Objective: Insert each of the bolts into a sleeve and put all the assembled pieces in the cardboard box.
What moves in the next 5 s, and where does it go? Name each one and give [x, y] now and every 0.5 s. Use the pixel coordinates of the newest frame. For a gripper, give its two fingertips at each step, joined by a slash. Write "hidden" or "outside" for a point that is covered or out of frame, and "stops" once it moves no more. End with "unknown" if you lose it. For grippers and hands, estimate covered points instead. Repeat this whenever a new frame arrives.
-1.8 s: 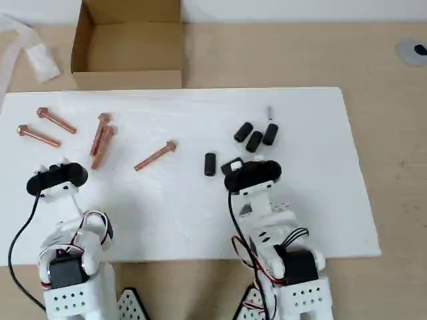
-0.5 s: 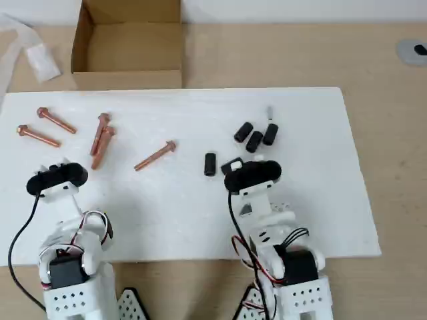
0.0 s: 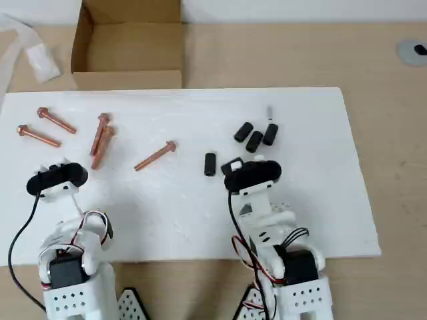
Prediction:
copper bolt: [39, 136] [39, 136] [39, 136] [39, 136] [40, 135] [43, 131] [45, 129] [44, 130] [43, 131] [30, 141] [21, 151]
copper bolt: [57, 121] [57, 121] [57, 121] [57, 121] [57, 121] [57, 121] [56, 122] [54, 124] [52, 126] [39, 135] [32, 139]
left gripper: [75, 213]/[91, 211] [60, 199]/[76, 194] [44, 180]/[59, 172] [27, 144]/[37, 135] [25, 138]/[33, 132] [26, 135]/[34, 127] [25, 132]/[33, 120] [32, 134]/[39, 120] [36, 136]/[42, 122] [24, 146]/[31, 137] [7, 159]/[14, 152]
right gripper: [246, 202]/[262, 198] [245, 199]/[261, 195] [242, 185]/[258, 181] [229, 138]/[247, 133] [225, 146]/[244, 137] [225, 149]/[244, 139] [224, 150]/[242, 140] [221, 154]/[239, 145] [220, 156]/[238, 147] [219, 154]/[237, 145] [218, 151]/[236, 143]

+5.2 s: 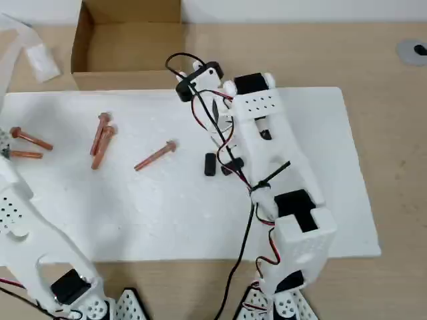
copper bolt: [20, 154] [21, 150] [21, 150] [19, 157] [18, 159] [17, 158] [17, 157] hidden hidden [53, 155] [52, 152]
left gripper: [1, 163]/[8, 156] [2, 157]/[9, 146] [1, 149]/[9, 134] [3, 150]/[11, 133] [5, 161]/[14, 148] [2, 161]/[9, 149] [7, 158]/[13, 148] [23, 151]/[30, 144] [39, 143]/[47, 139] [44, 144]/[53, 141] [45, 144]/[55, 141]
right gripper: [218, 151]/[236, 142] [218, 154]/[235, 147] [218, 157]/[235, 150] [218, 158]/[235, 150] [218, 158]/[235, 150] [218, 158]/[235, 150] [215, 157]/[233, 149] [209, 155]/[228, 147] [204, 153]/[223, 145] [202, 158]/[222, 153] [203, 161]/[221, 157]

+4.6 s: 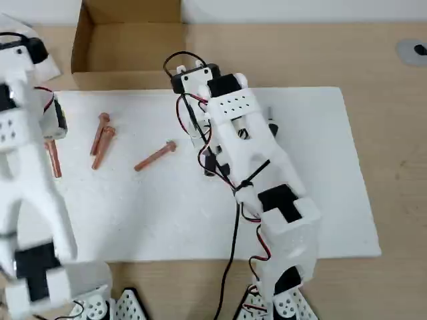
copper bolt: [53, 155] [52, 151] [52, 147] [50, 142] [47, 136] [67, 135] [95, 134] [115, 133] [133, 131] [151, 128] [156, 129]
copper bolt: [103, 148] [107, 149] [110, 151] [116, 153] [123, 158] [123, 158] [123, 157] hidden hidden hidden hidden
black sleeve: [210, 164] [211, 164] [212, 163] [211, 157] [206, 143] hidden hidden hidden hidden [174, 162] [175, 162]
left gripper: [45, 144]/[55, 141] [45, 144]/[55, 141] [45, 144]/[56, 140] [44, 141]/[55, 136] [40, 135]/[52, 129] [59, 132]/[73, 126] [85, 130]/[101, 125] [103, 127]/[120, 122] [121, 123]/[137, 120] [139, 119]/[155, 117] [144, 119]/[159, 117]
right gripper: [202, 159]/[222, 155] [203, 161]/[221, 157] [205, 163]/[220, 160] [204, 158]/[218, 155] [200, 144]/[213, 140] [205, 134]/[220, 127] [190, 160]/[205, 151] [176, 171]/[190, 161] [171, 168]/[186, 158] [167, 165]/[182, 155] [167, 165]/[182, 155]

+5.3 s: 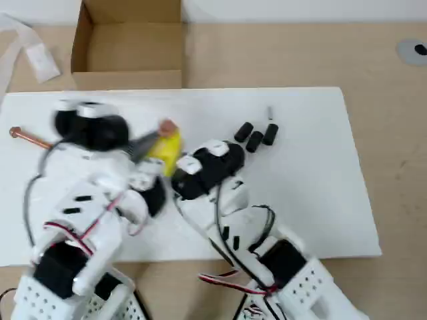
copper bolt: [171, 139] [166, 140] [149, 125] [156, 130] [158, 132] [165, 136] [166, 137] [166, 135] [167, 133] [167, 132] [167, 139]
left gripper: [160, 133]/[175, 131] [151, 127]/[166, 125] [129, 109]/[146, 107] [139, 114]/[155, 112] [141, 116]/[157, 114] [149, 121]/[164, 120] [150, 122]/[166, 121] [151, 119]/[166, 119] [152, 117]/[167, 116] [152, 117]/[167, 116] [152, 127]/[167, 129]

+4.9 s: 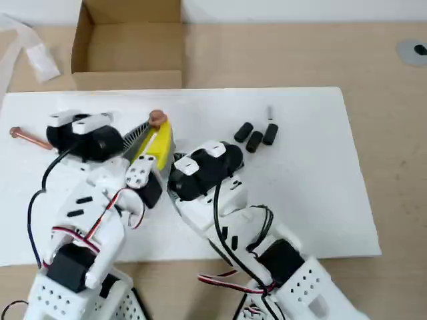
copper bolt: [166, 137] [169, 148] [169, 128] [162, 64] [158, 25] hidden hidden hidden hidden hidden [171, 61]
copper bolt: [31, 139] [31, 139] [31, 139] hidden hidden hidden [31, 139] [32, 138] [33, 137] [34, 136] [39, 126]
black sleeve: [178, 163] [176, 162] [171, 135] [163, 69] [159, 29] hidden hidden hidden hidden hidden hidden
left gripper: [151, 123]/[165, 123] [157, 143]/[174, 155] [142, 149]/[159, 164] [94, 135]/[108, 138] [66, 129]/[80, 125] [55, 132]/[68, 127] [22, 131]/[32, 121] [18, 133]/[27, 124] [22, 137]/[30, 129] [25, 137]/[32, 131] [32, 124]/[39, 119]
right gripper: [169, 168]/[184, 156] [169, 168]/[183, 154] [165, 140]/[179, 128] [156, 72]/[171, 64] [152, 37]/[167, 32] [155, 51]/[170, 47] [160, 62]/[175, 59] [162, 66]/[176, 62] [162, 67]/[177, 63] [164, 69]/[180, 65] [173, 72]/[192, 68]

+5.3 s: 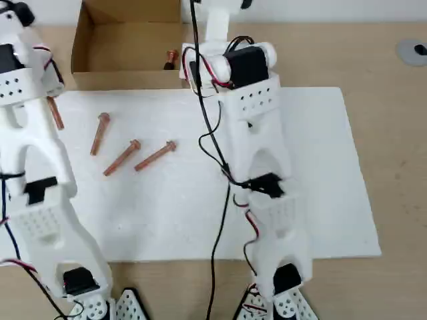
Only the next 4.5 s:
copper bolt: [52, 107] [67, 125] [82, 128] [82, 130] [82, 130] [82, 130] [80, 129] [60, 139] [103, 127] [129, 119]
black sleeve: [232, 166] [232, 166] [232, 166] [233, 167] [235, 169] [236, 171] [224, 162] [207, 156] [201, 154] [197, 153]
left gripper: [45, 99]/[53, 96] [62, 116]/[71, 113] [77, 133]/[89, 131] [76, 135]/[89, 133] [76, 135]/[89, 133] [76, 135]/[89, 133] [74, 134]/[87, 131] [53, 141]/[68, 136] [95, 126]/[110, 122] [119, 117]/[135, 113]
right gripper: [189, 75]/[209, 72] [214, 141]/[233, 145] [218, 157]/[236, 164] [224, 162]/[240, 171] [230, 163]/[244, 173] [230, 166]/[242, 175] [219, 158]/[232, 165] [201, 157]/[216, 154] [193, 155]/[208, 147] [188, 154]/[203, 143]

